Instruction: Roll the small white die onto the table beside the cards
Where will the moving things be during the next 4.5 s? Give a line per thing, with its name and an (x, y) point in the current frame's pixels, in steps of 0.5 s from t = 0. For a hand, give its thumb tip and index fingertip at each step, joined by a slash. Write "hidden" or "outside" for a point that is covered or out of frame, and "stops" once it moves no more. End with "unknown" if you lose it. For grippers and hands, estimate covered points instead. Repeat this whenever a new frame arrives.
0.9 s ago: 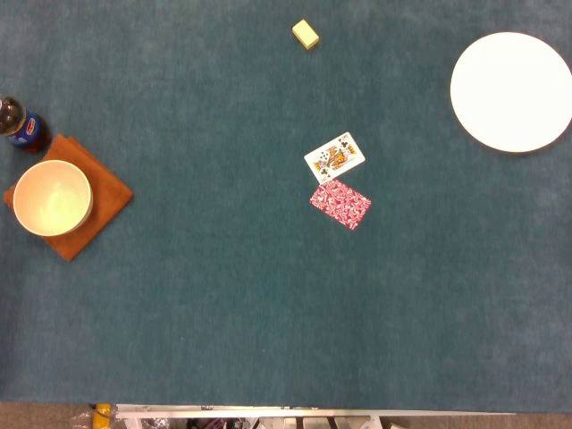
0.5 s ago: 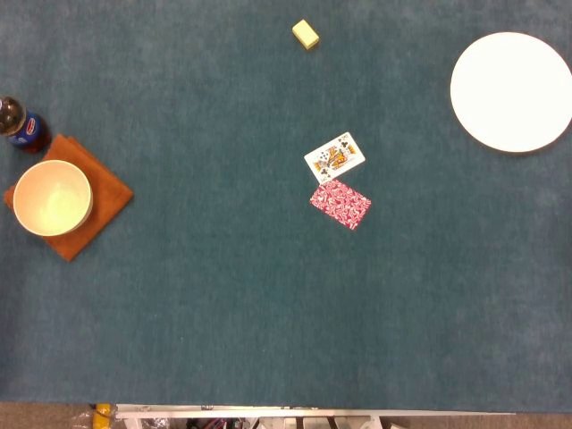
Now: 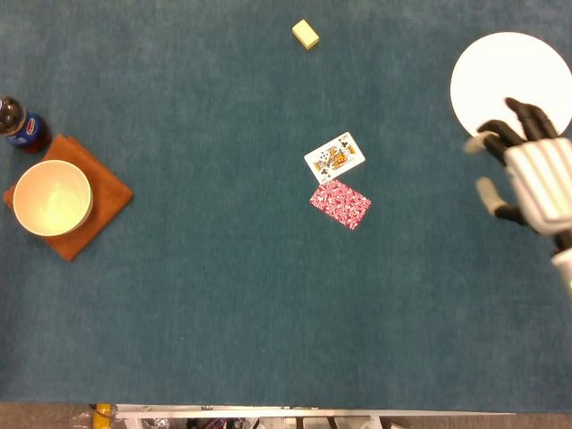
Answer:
small white die: (324, 156) (324, 156) (324, 156) (324, 156) (324, 156) (325, 152) (340, 146) (291, 147) (342, 119) (350, 101)
white five-fingered robot hand: (482, 181)/(467, 148) (391, 175)/(381, 139) (348, 171)/(339, 143) (332, 171)/(322, 145) (325, 166)/(318, 149) (324, 160)/(318, 146) (340, 156)/(332, 142) (328, 140)/(310, 82) (370, 139)/(350, 69) (468, 151)/(457, 79)

